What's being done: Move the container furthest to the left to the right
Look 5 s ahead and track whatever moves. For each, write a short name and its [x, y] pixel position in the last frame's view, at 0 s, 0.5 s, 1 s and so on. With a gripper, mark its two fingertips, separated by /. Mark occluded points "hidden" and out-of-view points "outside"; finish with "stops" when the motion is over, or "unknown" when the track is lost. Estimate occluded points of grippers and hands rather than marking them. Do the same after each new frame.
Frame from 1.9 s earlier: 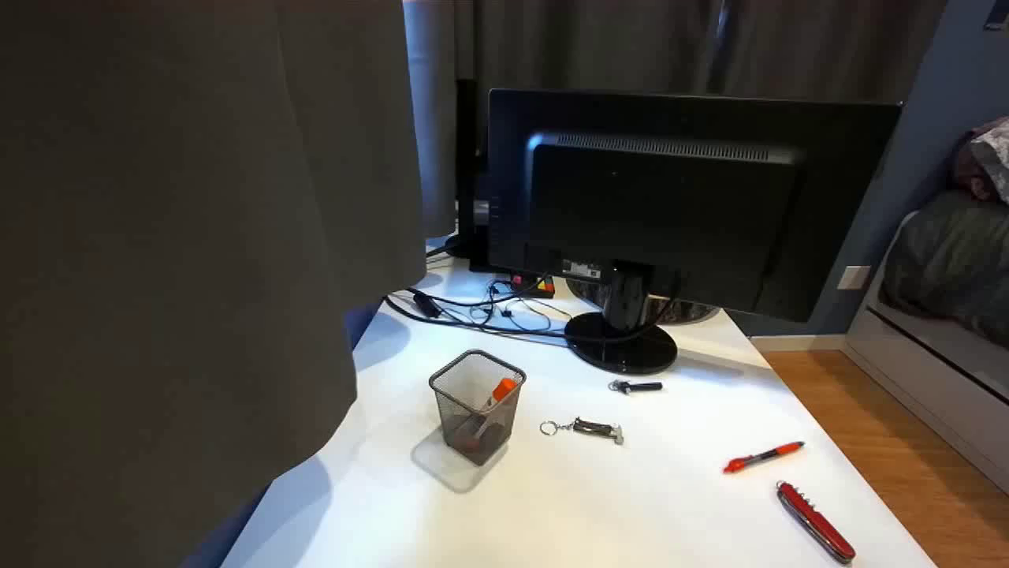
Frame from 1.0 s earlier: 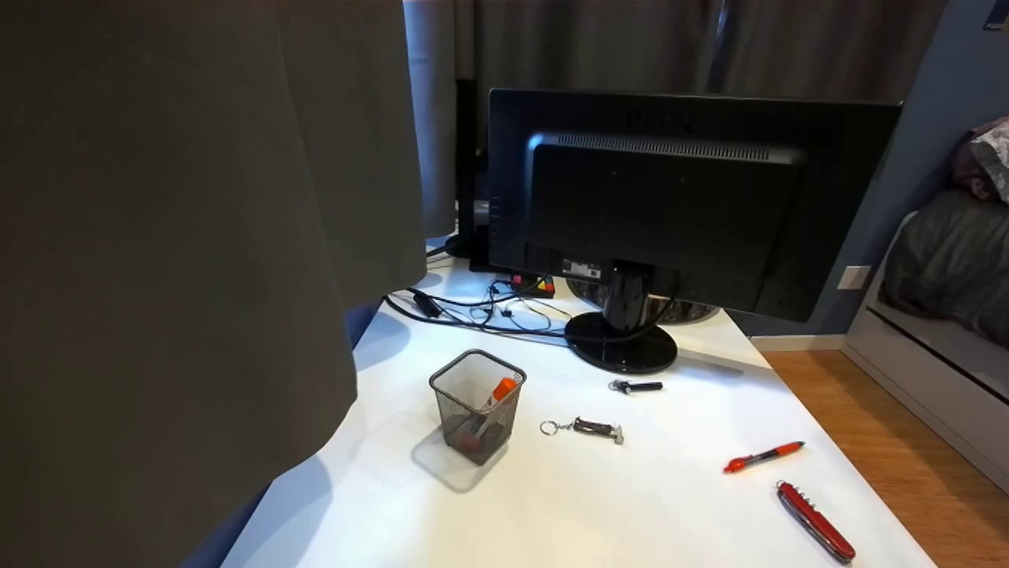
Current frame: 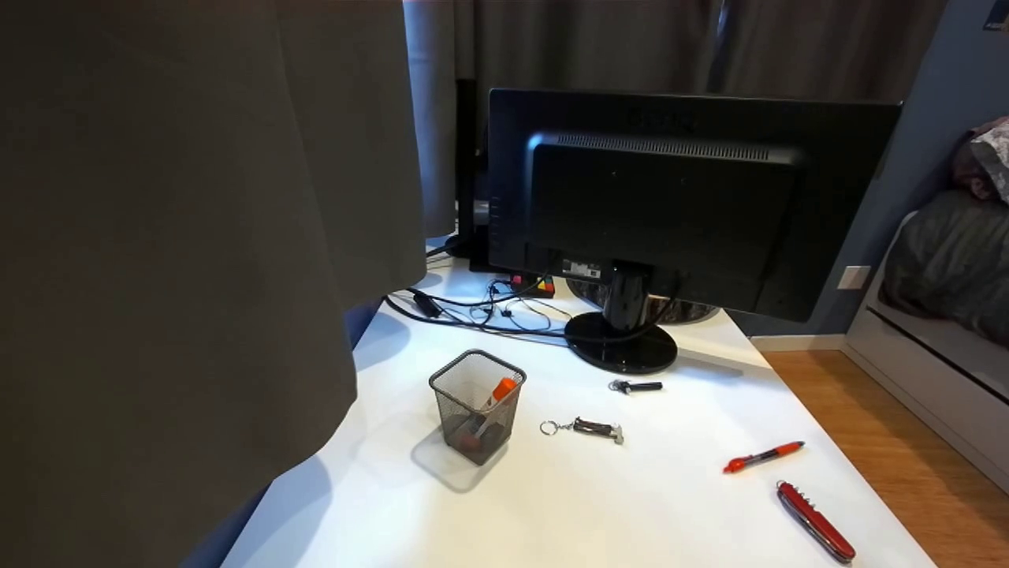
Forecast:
gripper: outside outside outside outside outside outside outside outside outside outside [974, 544]/outside

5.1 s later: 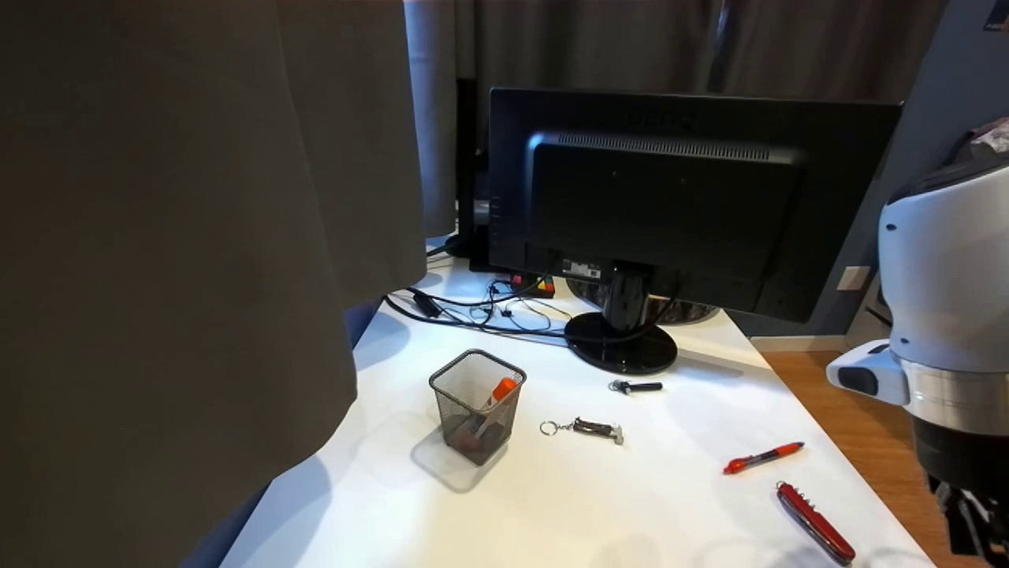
mesh container with blue item: hidden hidden hidden [933, 503] [850, 409] [792, 349] [739, 334] [676, 339] [614, 342] [559, 323] [525, 341]
gripper: [966, 550]/outside outside outside [1007, 428]/outside [906, 394]/[902, 395] [811, 314]/[806, 313] [788, 317]/[783, 315] [687, 318]/[681, 317] [662, 331]/[655, 330] [604, 315]/[598, 313] [565, 337]/[559, 335]

